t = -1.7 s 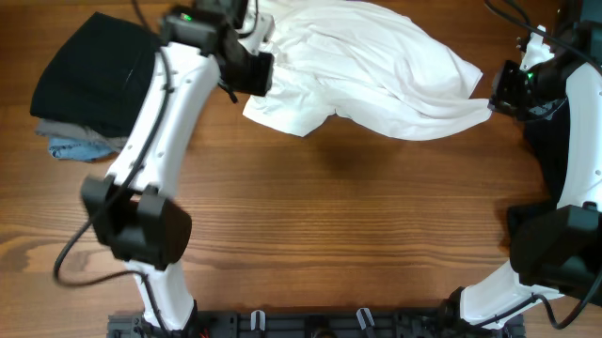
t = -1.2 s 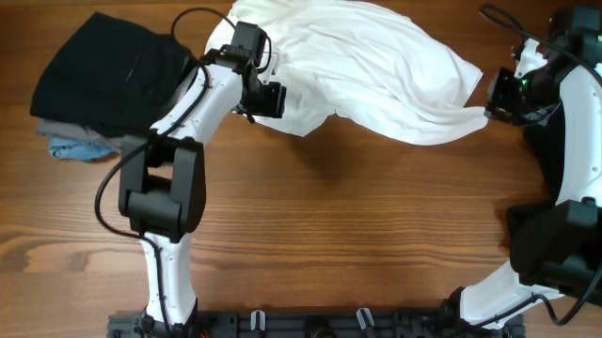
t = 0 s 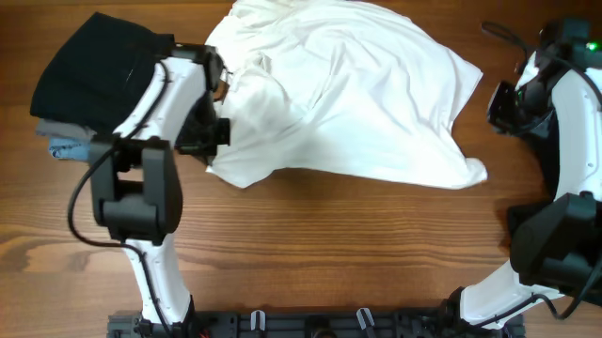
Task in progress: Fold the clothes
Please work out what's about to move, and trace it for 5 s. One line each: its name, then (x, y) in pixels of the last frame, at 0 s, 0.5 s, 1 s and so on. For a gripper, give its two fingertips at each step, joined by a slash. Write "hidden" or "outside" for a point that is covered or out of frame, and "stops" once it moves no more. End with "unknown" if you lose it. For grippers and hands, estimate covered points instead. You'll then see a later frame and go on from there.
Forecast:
white t-shirt: (337, 98) (334, 101) (331, 103) (329, 105) (329, 106) (329, 107) (333, 116) (333, 129) (331, 132) stops
robot's left gripper: (211, 164)/(211, 164) (206, 188)/(206, 188) (197, 186)/(198, 186) (186, 220)/(195, 216) (196, 194)/(226, 181) (192, 188)/(223, 176) (202, 201)/(234, 184) (213, 234)/(214, 234) (186, 240)/(186, 240) (185, 194)/(188, 192) (222, 169)/(222, 169)
robot's right gripper: (494, 130)/(498, 131) (469, 142)/(485, 150) (465, 132)/(485, 141) (464, 134)/(492, 148) (445, 187)/(467, 203) (449, 201)/(449, 202) (471, 204)/(471, 204) (479, 209)/(479, 209) (482, 213)/(483, 214) (477, 185)/(499, 203) (457, 141)/(475, 154)

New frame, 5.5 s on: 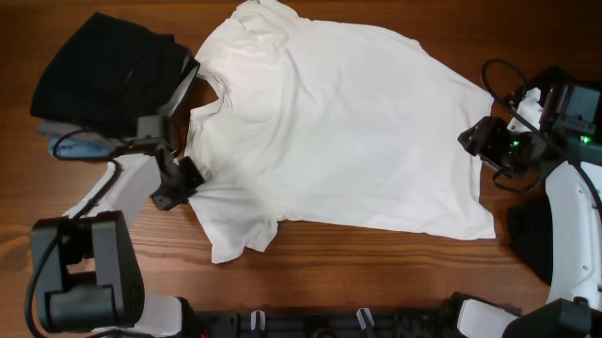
white t-shirt: (329, 135) (318, 137) (318, 137) (318, 137) (340, 137) (361, 136) (361, 136) (361, 136) (356, 138) (344, 143) (344, 143)
robot's left gripper: (190, 192)/(190, 192) (170, 211)/(171, 211) (187, 180)/(203, 174) (194, 178)/(210, 173) (194, 178)/(209, 173) (196, 171)/(216, 165) (198, 127)/(214, 124) (205, 123)/(224, 122) (203, 139)/(203, 139) (174, 149)/(184, 145) (222, 177)/(222, 177)
robot's right gripper: (460, 138)/(479, 151) (477, 122)/(500, 138) (471, 105)/(498, 121) (465, 98)/(493, 109) (484, 102)/(484, 102) (528, 90)/(553, 116) (524, 80)/(550, 105) (457, 97)/(484, 115) (455, 100)/(482, 117) (464, 122)/(490, 141) (471, 146)/(492, 167)

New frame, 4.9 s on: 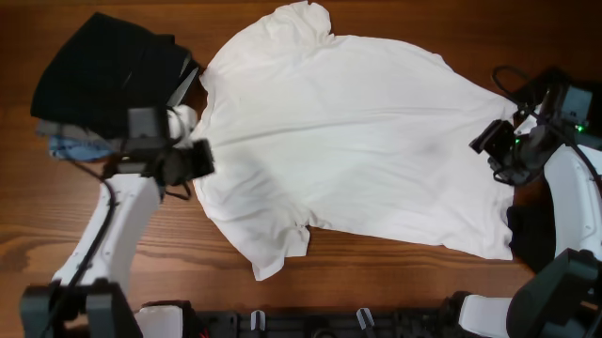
white t-shirt: (344, 143) (344, 143) (322, 151) (318, 152) (318, 152) (321, 149) (342, 140) (344, 139) (344, 139) (339, 139) (335, 139)
robot's left gripper: (212, 161)/(212, 161) (216, 189)/(216, 189) (171, 199)/(172, 197) (180, 181)/(188, 176) (217, 175)/(221, 174) (219, 177)/(224, 176) (213, 173)/(229, 171) (214, 181)/(229, 178) (213, 179)/(213, 179) (192, 148)/(192, 147) (191, 151)/(205, 144)
robot's right gripper: (472, 145)/(492, 165) (472, 146)/(493, 167) (476, 129)/(503, 154) (476, 103)/(506, 123) (456, 134)/(457, 135) (447, 127)/(447, 127) (470, 92)/(471, 93) (471, 66)/(485, 77) (457, 117)/(472, 130) (455, 136)/(473, 151) (449, 155)/(471, 177)

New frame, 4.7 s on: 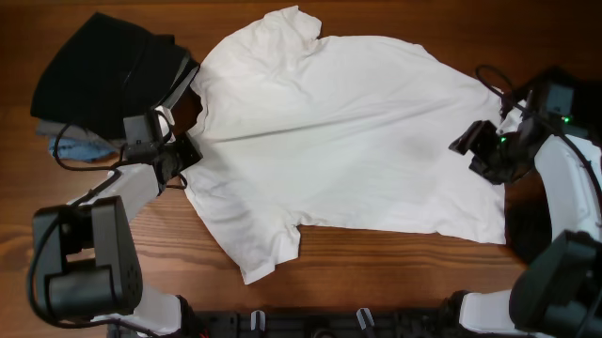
white t-shirt: (335, 139) (335, 139) (335, 139) (335, 139) (334, 138) (333, 137) (333, 134) (334, 131) (335, 126) (336, 117) (335, 113)
robot's left gripper: (190, 148)/(197, 144) (187, 168)/(203, 160) (200, 212)/(214, 203) (216, 213)/(235, 205) (217, 217)/(234, 208) (227, 257)/(242, 243) (251, 259)/(252, 258) (246, 221)/(246, 221) (222, 171)/(222, 171) (220, 153)/(220, 153) (225, 137)/(225, 137)
robot's right gripper: (451, 147)/(470, 166) (451, 163)/(475, 186) (473, 204)/(488, 231) (482, 224)/(492, 249) (488, 235)/(488, 236) (489, 199)/(489, 199) (489, 197)/(489, 198) (488, 197)/(488, 198) (488, 196)/(488, 196) (490, 193)/(490, 194) (503, 176)/(503, 176)

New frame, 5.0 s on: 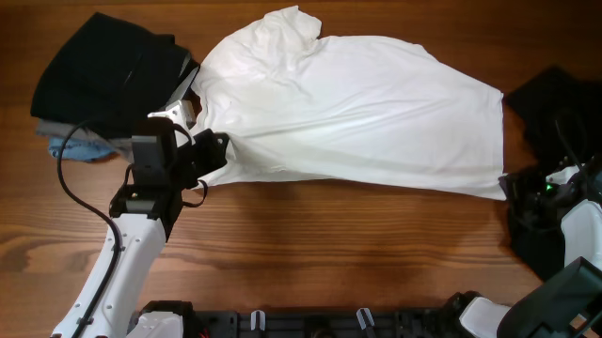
robot's left gripper: (225, 137)/(225, 137) (225, 129)/(225, 129) (235, 118)/(235, 117) (225, 116)/(240, 111) (213, 165)/(235, 157) (212, 144)/(231, 140) (235, 145)/(235, 144) (234, 109)/(234, 109) (254, 107)/(258, 107) (220, 147)/(240, 141) (197, 169)/(216, 163)
robot's right gripper: (503, 176)/(503, 176) (507, 146)/(507, 146) (512, 145)/(512, 146) (515, 123)/(520, 146) (486, 146)/(492, 168) (471, 145)/(480, 166) (460, 146)/(471, 166) stops

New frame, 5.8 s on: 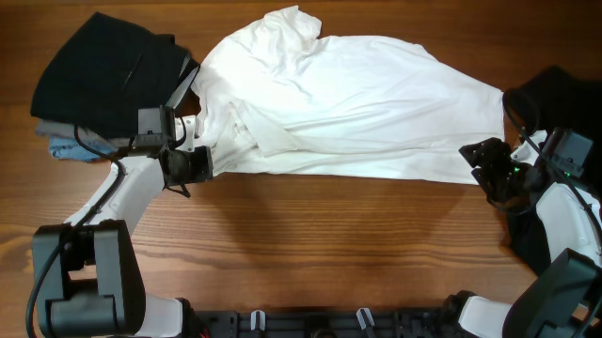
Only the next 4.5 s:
white t-shirt: (334, 109) (333, 109) (333, 109) (333, 109) (332, 109) (332, 109) (331, 118) (319, 148) (313, 149) (312, 148)
stack of folded clothes with black top: (113, 87) (113, 87) (113, 87) (113, 87) (113, 87) (113, 87) (111, 88) (106, 97) stops
robot's left gripper: (207, 166)/(207, 166) (188, 131)/(201, 130) (181, 155)/(205, 153) (189, 155)/(189, 155) (175, 158)/(193, 153) (182, 158)/(184, 157) (183, 164)/(183, 164) (158, 204)/(158, 204) (149, 193)/(165, 184) (213, 178)/(217, 177)
robot's right gripper: (462, 149)/(474, 170) (464, 150)/(476, 171) (465, 151)/(479, 173) (463, 157)/(477, 178) (465, 175)/(482, 200) (475, 169)/(486, 187) (480, 200)/(480, 201) (492, 229)/(493, 230) (492, 198)/(510, 225) (490, 181)/(513, 214)

